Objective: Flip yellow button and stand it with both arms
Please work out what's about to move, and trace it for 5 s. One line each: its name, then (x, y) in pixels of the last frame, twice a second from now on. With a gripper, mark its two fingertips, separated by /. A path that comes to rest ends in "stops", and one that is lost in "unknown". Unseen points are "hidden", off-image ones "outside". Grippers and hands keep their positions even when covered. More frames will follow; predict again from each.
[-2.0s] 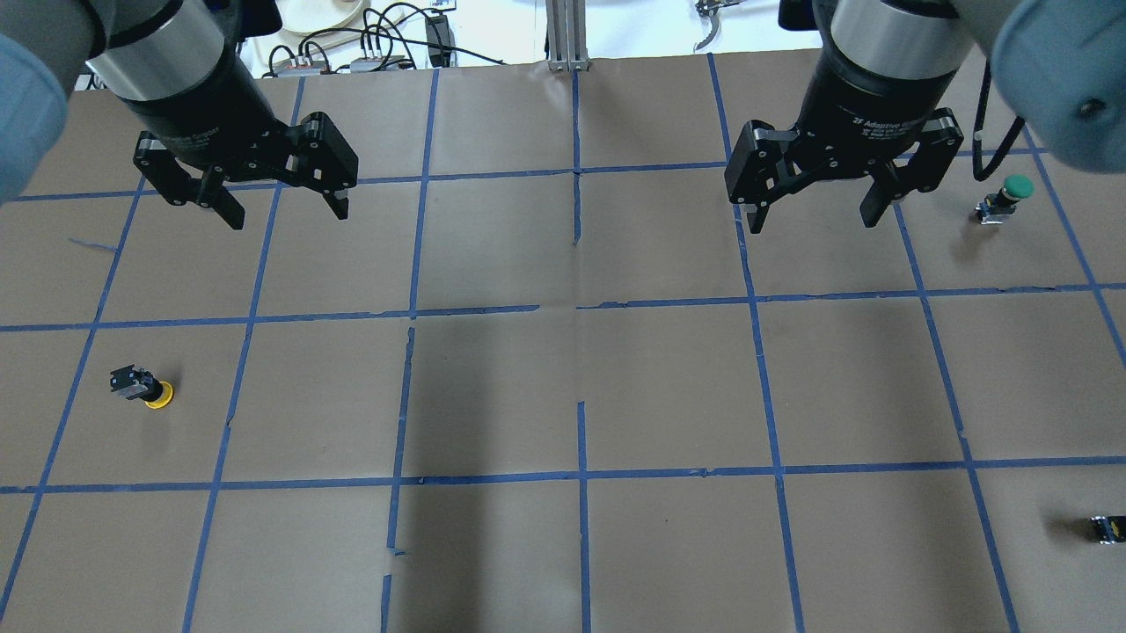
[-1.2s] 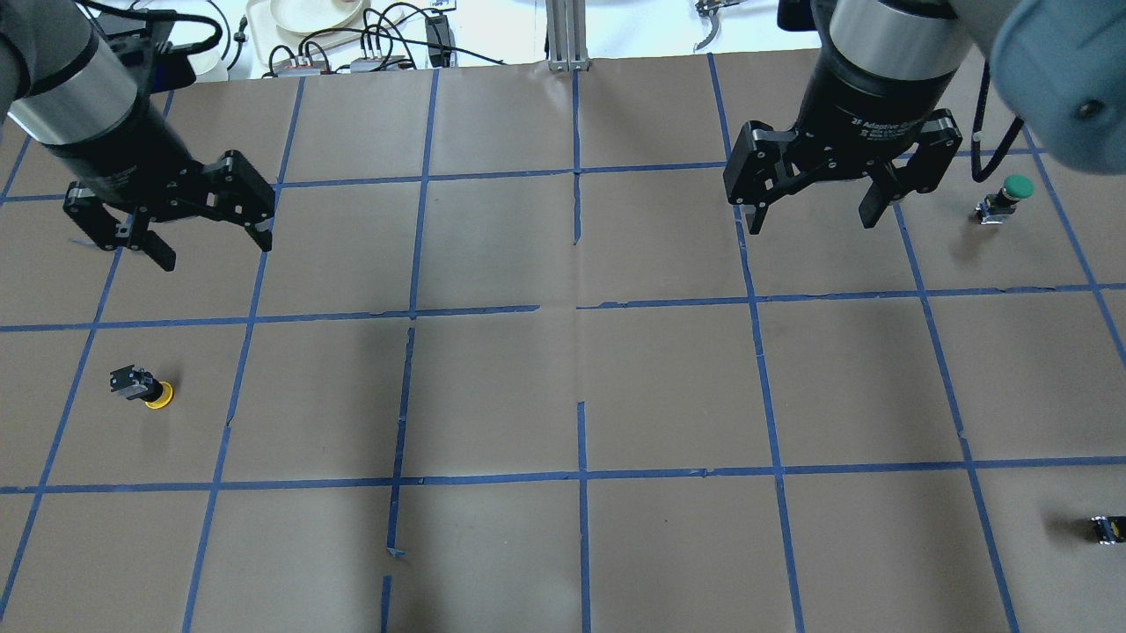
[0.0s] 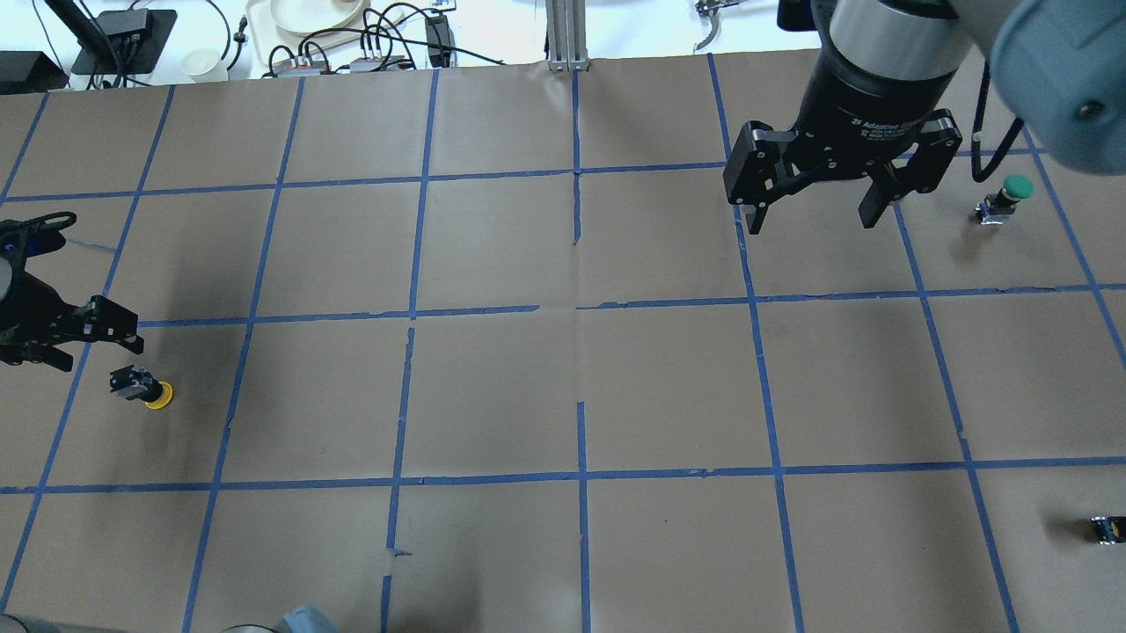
yellow push button: (141, 387) (141, 387) (141, 387) (144, 381) (152, 367) (208, 365) (313, 346) (423, 307) (520, 270) (588, 247) (619, 239)
robot's left gripper: (72, 363)/(138, 346) (82, 380)/(145, 364) (93, 385)/(154, 370) (114, 393)/(157, 382) (126, 374)/(153, 367) (181, 377)/(204, 368) (302, 359)/(318, 344) (443, 306)/(455, 289) (525, 274)/(534, 253) (580, 264)/(588, 241) (616, 258)/(623, 234)
robot's right gripper: (756, 225)/(860, 220) (756, 225)/(860, 220) (756, 225)/(860, 220) (756, 225)/(860, 220) (757, 225)/(861, 220) (758, 224)/(863, 219) (761, 223)/(866, 219) (763, 217)/(867, 218) (801, 199)/(893, 234) (823, 184)/(873, 268) (768, 176)/(782, 286)

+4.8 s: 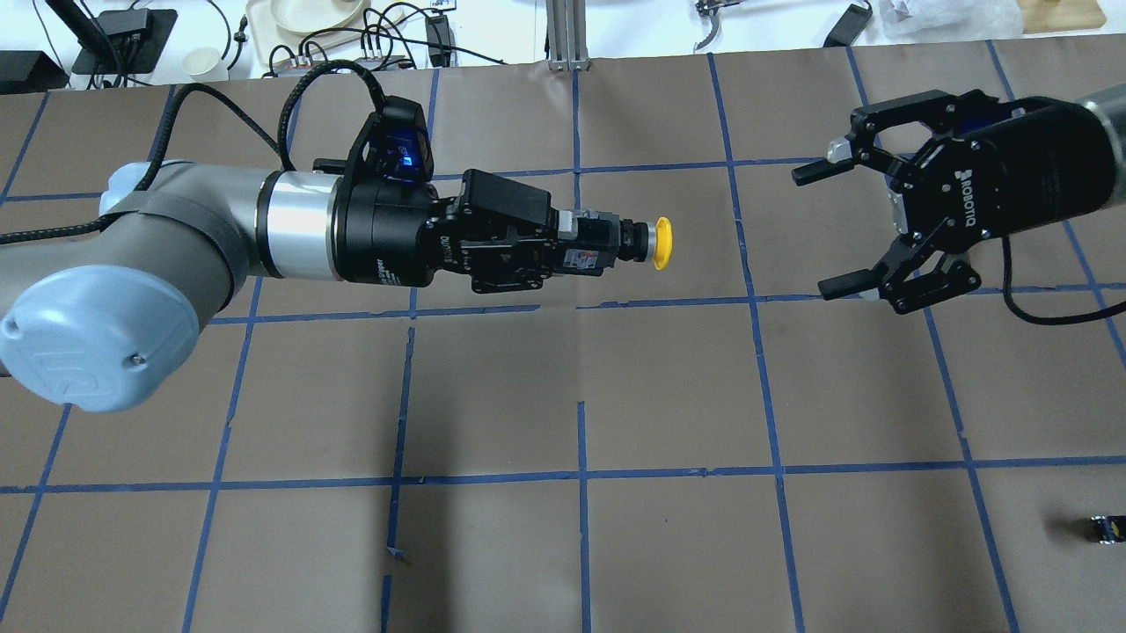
yellow push button: (614, 243) (626, 235) (628, 231) (628, 228) (628, 225) (628, 222) (633, 220) (667, 242) (763, 296) (874, 357) (952, 333)
robot's left gripper: (606, 261)/(613, 237) (619, 253)/(626, 230) (620, 250)/(627, 226) (620, 245)/(627, 223) (620, 244)/(627, 222) (619, 244)/(627, 220) (599, 251)/(613, 199) (560, 257)/(579, 208) (491, 277)/(522, 235) (440, 298)/(488, 255) (343, 273)/(411, 247)
robot's right gripper: (791, 183)/(817, 286) (720, 173)/(730, 285) (668, 179)/(682, 290) (663, 179)/(674, 285) (656, 183)/(663, 257) (652, 200)/(657, 249) (652, 199)/(657, 247) (681, 220)/(690, 262) (771, 277)/(790, 299) (873, 339)/(893, 332) (955, 325)/(962, 302)

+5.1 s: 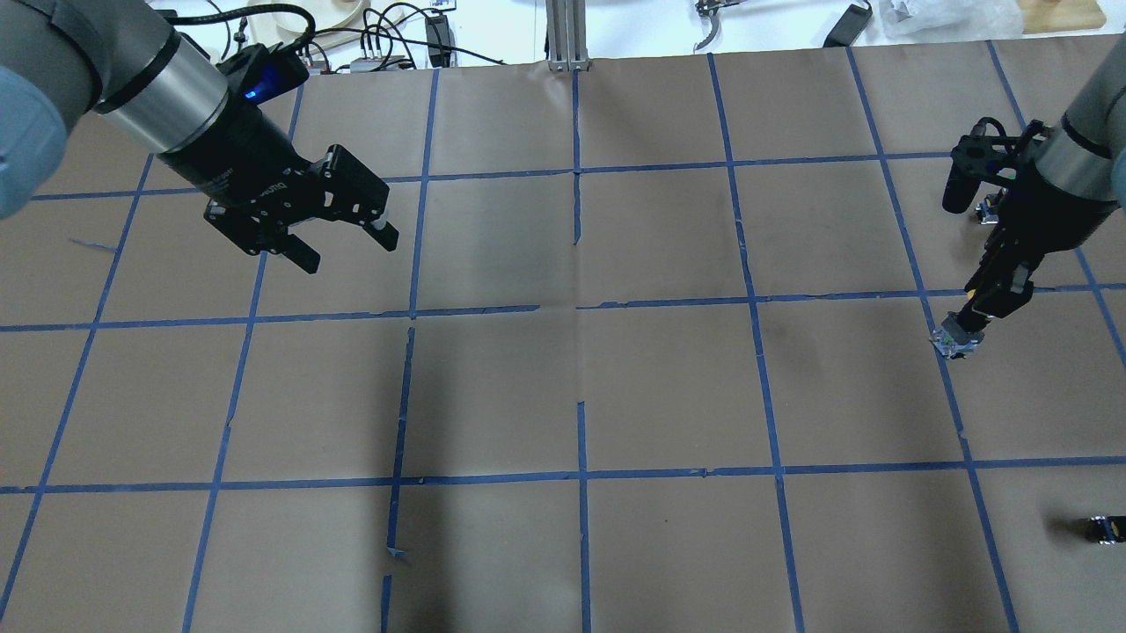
yellow push button: (964, 329) (1041, 303) (1067, 295) (1054, 297) (1057, 314) (1057, 332) stops
robot's left gripper: (324, 267)/(395, 244) (260, 241)/(347, 223) (235, 218)/(328, 202) (225, 210)/(321, 197) (254, 212)/(347, 197) (237, 210)/(332, 204) stops
robot's right gripper: (967, 319)/(973, 295) (1057, 298)/(1051, 272) (1093, 291)/(1077, 264) (1065, 301)/(1042, 277) (1063, 318)/(1037, 296) (1075, 335)/(1049, 312) (1091, 340)/(1043, 296) (1118, 297)/(1071, 235) (1084, 232)/(1054, 165) (946, 205)/(962, 141) (793, 180)/(866, 139)

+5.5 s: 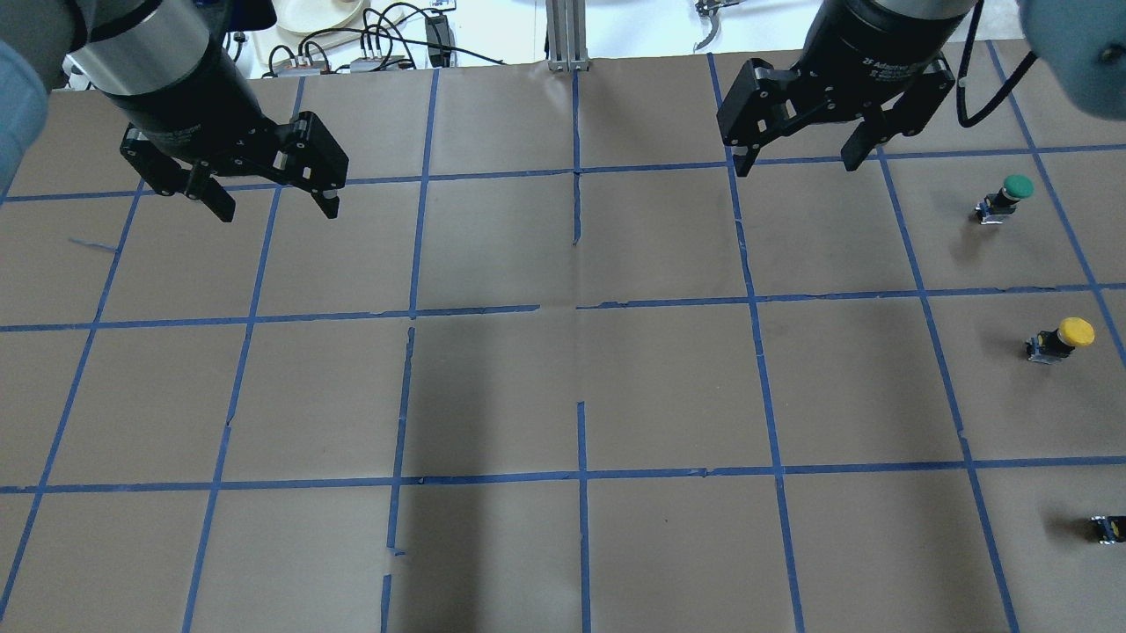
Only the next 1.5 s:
robot's right gripper: (743, 169)/(842, 163) (757, 171)/(860, 171) (765, 171)/(869, 172) (764, 174)/(869, 175)

